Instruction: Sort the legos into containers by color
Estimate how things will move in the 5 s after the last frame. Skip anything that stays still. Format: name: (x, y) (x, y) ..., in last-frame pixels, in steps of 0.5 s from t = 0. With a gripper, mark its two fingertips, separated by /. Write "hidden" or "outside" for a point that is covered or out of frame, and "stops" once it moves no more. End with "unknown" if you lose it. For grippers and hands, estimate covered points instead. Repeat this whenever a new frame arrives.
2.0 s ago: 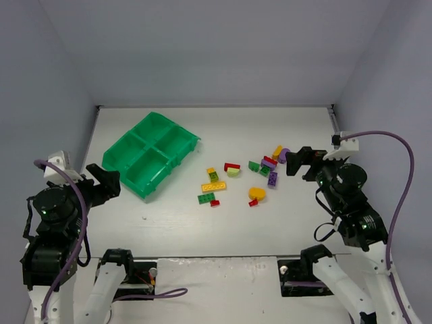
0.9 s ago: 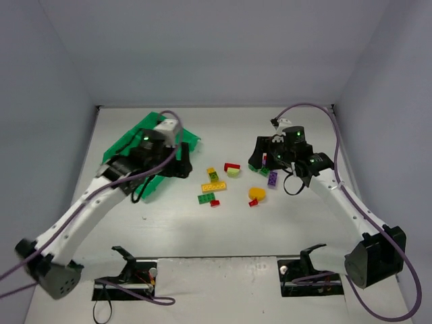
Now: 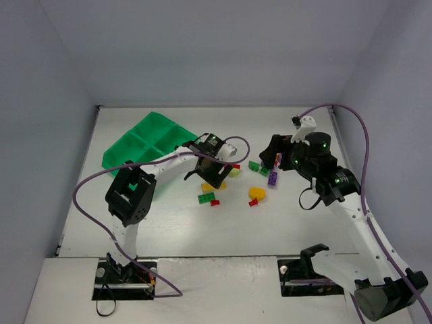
long yellow brick: (213, 186) (213, 186) (213, 184) (213, 185) hidden hidden (149, 130) (151, 138) hidden (151, 138) (151, 138)
robot's left gripper: (206, 177)/(218, 187) (204, 182)/(215, 191) (209, 182)/(214, 186) (206, 185)/(214, 190) (196, 158)/(202, 161) (143, 112)/(150, 113) (141, 125)/(153, 127) (157, 125)/(171, 128) (201, 154)/(213, 163) (202, 157)/(210, 169) (207, 162)/(214, 174)
robot's right gripper: (261, 154)/(282, 153) (262, 154)/(283, 152) (264, 155)/(285, 153) (264, 156)/(285, 154) (265, 157)/(286, 155) (264, 157)/(286, 156) (265, 158)/(288, 156) (267, 160)/(286, 159) (265, 163)/(282, 162) stops

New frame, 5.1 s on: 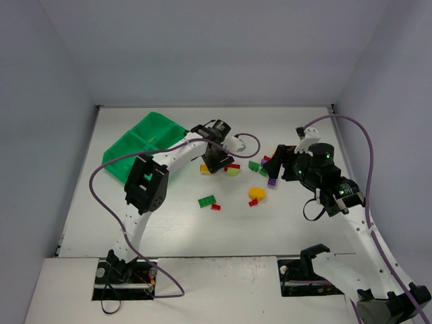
small lime green brick: hidden hidden hidden (219, 140) (230, 136) (232, 137) (234, 138) (230, 137) (211, 132) (190, 122) hidden
yellow curved brick: (207, 169) (208, 170) (211, 163) (222, 147) (235, 144) (237, 144) (239, 145) (242, 146) (248, 148) (253, 151) (254, 154)
robot's left gripper: (208, 161)/(214, 172) (208, 163)/(213, 171) (213, 166)/(216, 170) (220, 140)/(223, 141) (230, 138)/(231, 138) (231, 140)/(231, 141) (234, 142)/(234, 143) (233, 142)/(233, 142) (207, 136)/(208, 136) (172, 132)/(177, 133) (163, 150)/(172, 151)
robot's right gripper: (265, 165)/(283, 164) (265, 165)/(283, 164) (265, 165)/(283, 164) (248, 160)/(264, 154) (236, 155)/(247, 147) (236, 152)/(244, 144) (236, 151)/(242, 144) (237, 148)/(240, 145) (248, 148)/(252, 144) (251, 153)/(255, 150) (252, 156)/(256, 153)

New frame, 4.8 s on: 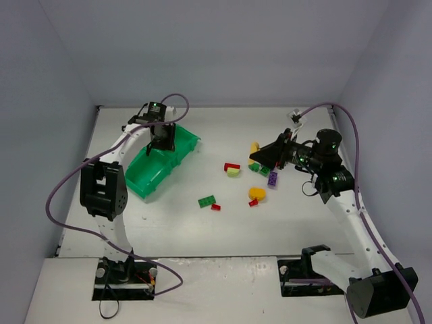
yellow curved brick: (254, 153) (254, 156) (253, 157) (249, 158) (246, 161) (245, 164) (245, 164) (245, 164) (244, 163) (243, 161) (195, 135)
robot's left gripper: (166, 149)/(172, 149) (162, 149)/(173, 150) (179, 128)/(195, 131) (219, 134)/(235, 139) (235, 141)/(246, 147) (244, 151)/(251, 157) (248, 152)/(251, 158) (246, 153)/(249, 159) (246, 157)/(248, 163) (246, 156)/(247, 159) (200, 128)/(204, 129)
robot's right gripper: (251, 155)/(255, 151) (252, 158)/(256, 154) (252, 158)/(256, 154) (246, 159)/(250, 156) (244, 162)/(248, 158) (243, 167)/(245, 162) (243, 167)/(245, 162) (243, 167)/(245, 162) (243, 168)/(244, 162) (241, 173)/(245, 159) (242, 169)/(251, 155)

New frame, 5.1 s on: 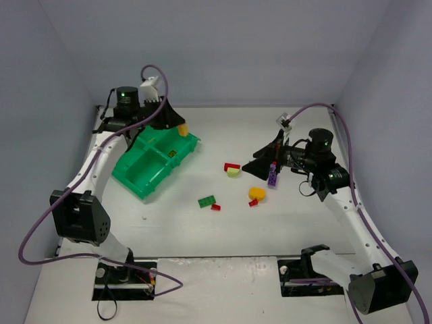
yellow curved brick: (182, 128) (151, 120) (150, 128) (150, 131) (150, 131) (150, 131) (150, 131) hidden hidden hidden (150, 131)
flat green brick: (207, 201) (207, 201) (207, 201) (207, 201) hidden hidden (207, 200) hidden hidden hidden (179, 144)
robot's left gripper: (180, 121)/(185, 121) (149, 114)/(155, 113) (144, 123)/(157, 123) (177, 132)/(189, 138) (196, 190)/(204, 201) (198, 199)/(205, 210) (202, 198)/(205, 203) (181, 146)/(185, 150) (167, 140)/(173, 143) (172, 139)/(184, 146) (212, 185)/(219, 196)
robot's right gripper: (242, 167)/(253, 154) (245, 163)/(259, 153) (249, 163)/(264, 153) (249, 163)/(264, 153) (250, 165)/(264, 156) (250, 166)/(264, 156) (250, 167)/(265, 157) (250, 167)/(265, 157) (250, 168)/(265, 158) (251, 168)/(265, 158) (254, 167)/(270, 157)

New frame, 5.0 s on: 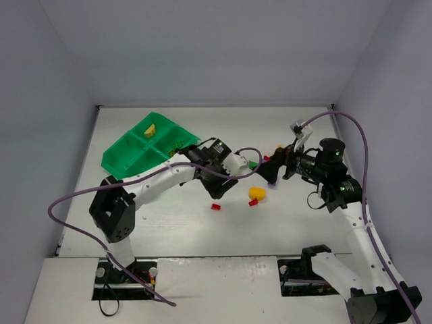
small red brick: (215, 207) (215, 207) (212, 205) (203, 198) hidden (128, 149) hidden hidden hidden hidden hidden
robot's left gripper: (212, 185)/(219, 196) (216, 201)/(222, 212) (213, 203)/(216, 210) (196, 188)/(198, 190) (131, 142)/(135, 142) (124, 147)/(134, 148) (175, 145)/(186, 149) (238, 195)/(246, 203) (250, 197)/(258, 205) (251, 200)/(256, 204) (245, 201)/(247, 204)
robot's right gripper: (254, 167)/(270, 157) (257, 170)/(274, 160) (257, 171)/(275, 161) (256, 170)/(274, 161) (256, 170)/(274, 161) (256, 170)/(274, 160) (261, 165)/(278, 159) (267, 163)/(287, 160) (273, 164)/(294, 162) stops

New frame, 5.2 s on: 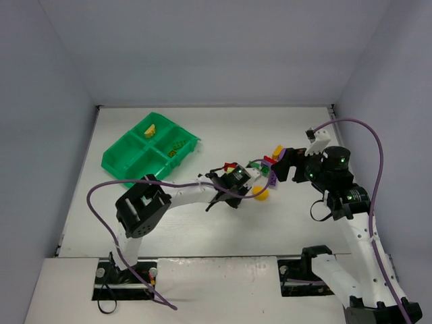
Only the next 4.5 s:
small red brick: hidden hidden (126, 143) (134, 152) stops
robot's left gripper: (236, 200)/(238, 202) (181, 157)/(184, 158) (124, 141)/(127, 141) (125, 144)/(136, 143) (227, 160)/(237, 170) (253, 180)/(258, 194) (257, 186)/(260, 200) (252, 192)/(254, 200) (204, 140)/(211, 147) (151, 121)/(160, 123)
robot's right gripper: (272, 166)/(293, 162) (269, 165)/(290, 161) (267, 165)/(287, 161) (269, 163)/(290, 160) (288, 157)/(311, 161) (295, 159)/(319, 165) (297, 160)/(321, 166) (296, 160)/(320, 166) (294, 160)/(318, 166) (291, 161)/(314, 166)

